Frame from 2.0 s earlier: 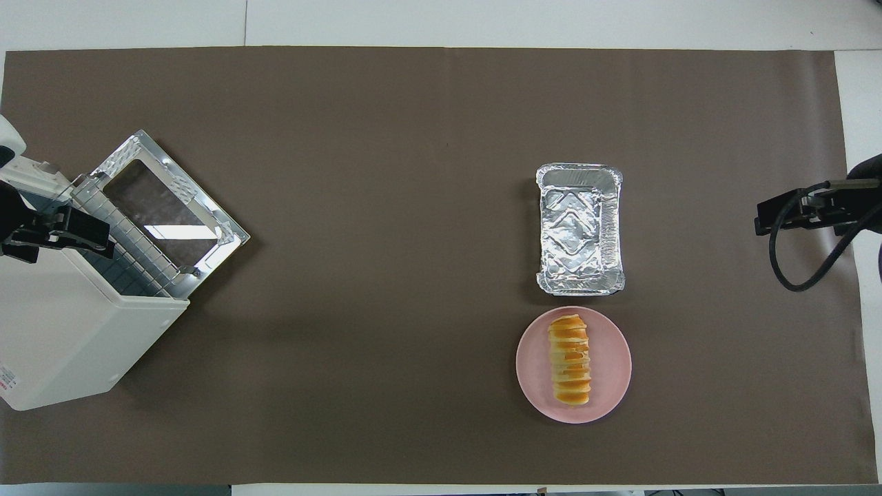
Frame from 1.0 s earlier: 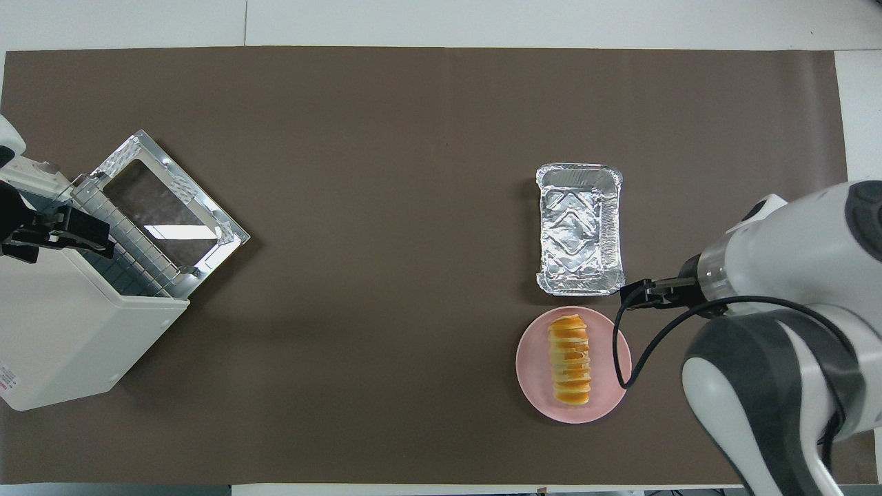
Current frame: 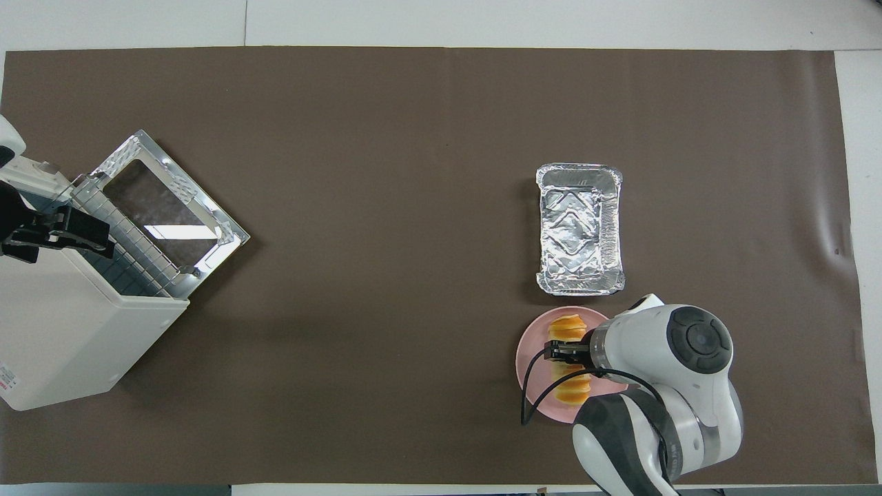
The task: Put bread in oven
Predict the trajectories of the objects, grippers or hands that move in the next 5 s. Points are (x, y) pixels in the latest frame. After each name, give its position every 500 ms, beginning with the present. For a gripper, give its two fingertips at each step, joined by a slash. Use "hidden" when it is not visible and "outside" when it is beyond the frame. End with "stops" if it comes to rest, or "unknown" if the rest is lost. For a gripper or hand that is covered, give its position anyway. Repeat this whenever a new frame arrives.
golden bread roll: (569, 360) (571, 360) (590, 293) (590, 241) (580, 227) (574, 234) (573, 234) (573, 234) (573, 234) (569, 233) (487, 207)
aluminium foil tray: (580, 229) (580, 229) (580, 229) (580, 229) (580, 229) (580, 229) (579, 230) (579, 230) (579, 230) (574, 229) (485, 204)
robot's right gripper: (591, 358)/(555, 355) (578, 357)/(570, 356) (602, 295)/(597, 294) (585, 224)/(580, 223) (581, 226)/(576, 226) (584, 231)/(567, 229) (609, 222)/(563, 217) (639, 228)/(595, 220) (625, 246)/(600, 241) (606, 236)/(605, 236) (526, 217)/(525, 217)

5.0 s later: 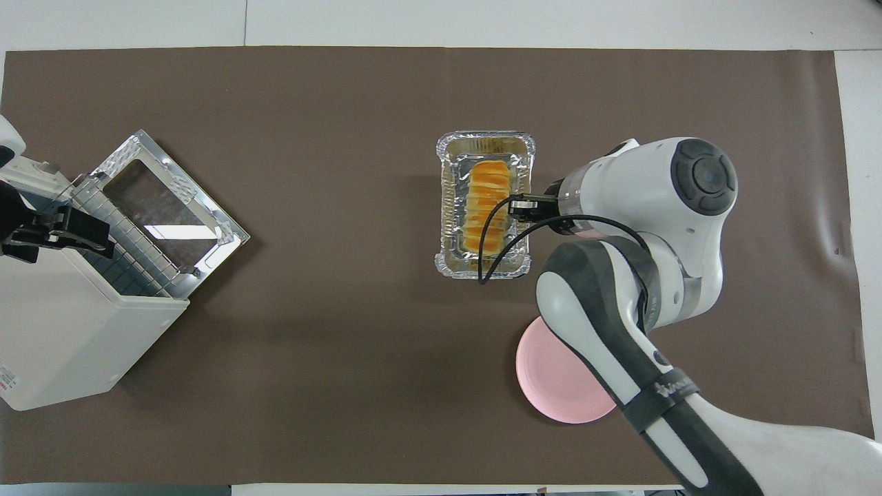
golden bread roll: (487, 207) (395, 225) (389, 225) (389, 225) (389, 225) (389, 225) (389, 225) (389, 225) (389, 225) (375, 224) (326, 197)
aluminium foil tray: (485, 204) (388, 222) (384, 220) (384, 220) (384, 220) (384, 220) (384, 220) (384, 220) (384, 220) (372, 218) (324, 190)
robot's left gripper: (105, 250)/(33, 255) (105, 250)/(33, 255) (105, 250)/(33, 255) (105, 250)/(33, 254) (126, 237)/(54, 239) (260, 199)/(196, 200) (392, 205)/(338, 202) (433, 242)/(383, 238) (439, 260)/(406, 259) (411, 257)/(410, 257) (371, 226)/(370, 226)
robot's right gripper: (526, 217)/(525, 217) (426, 235)/(425, 235) (427, 234)/(412, 232) (507, 215)/(453, 207) (674, 204)/(612, 208) (780, 220)/(709, 227) (817, 230)/(743, 236) (822, 230)/(748, 235) stops

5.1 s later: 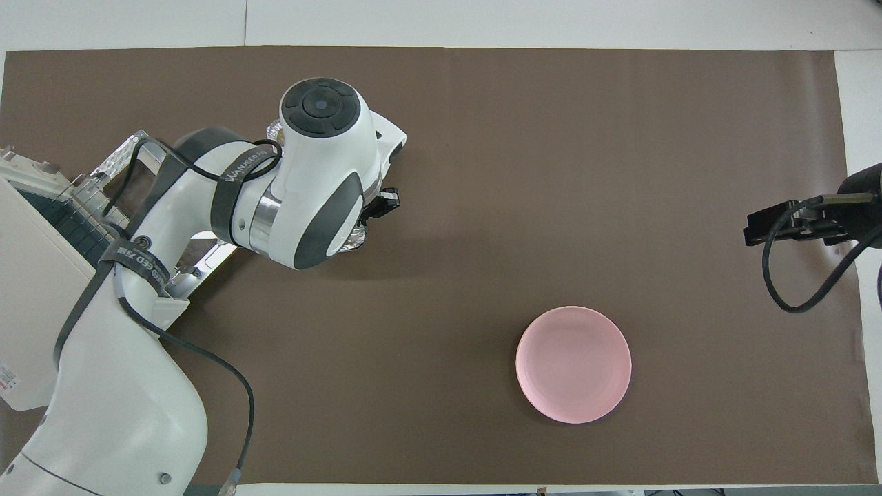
golden bread roll: (318, 193) (226, 190) (153, 201) (121, 211) (104, 222) (95, 228) (88, 237) stops
aluminium foil tray: (317, 186) (219, 183) (145, 197) (116, 208) (101, 218) (93, 222) (87, 228) stops
robot's left gripper: (361, 219)/(360, 220) (271, 193)/(270, 194) (199, 192)/(198, 192) (163, 200)/(162, 201) (156, 217)/(155, 218) (143, 222)/(142, 223) (138, 236)/(137, 236) (135, 238)/(134, 239) (140, 235)/(126, 246) (145, 194)/(91, 227) (131, 194)/(65, 208)

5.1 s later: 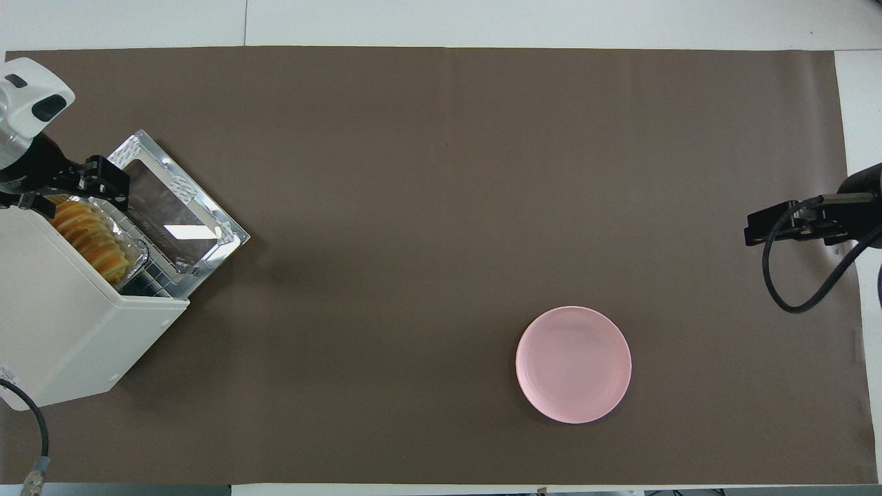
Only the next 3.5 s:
robot's left gripper: (121, 203)/(53, 211) (86, 244)/(12, 249) (85, 255)/(12, 260) (89, 247)/(17, 250) (96, 245)/(23, 247) (107, 240)/(34, 238) (105, 228)/(31, 227) (104, 219)/(30, 217)

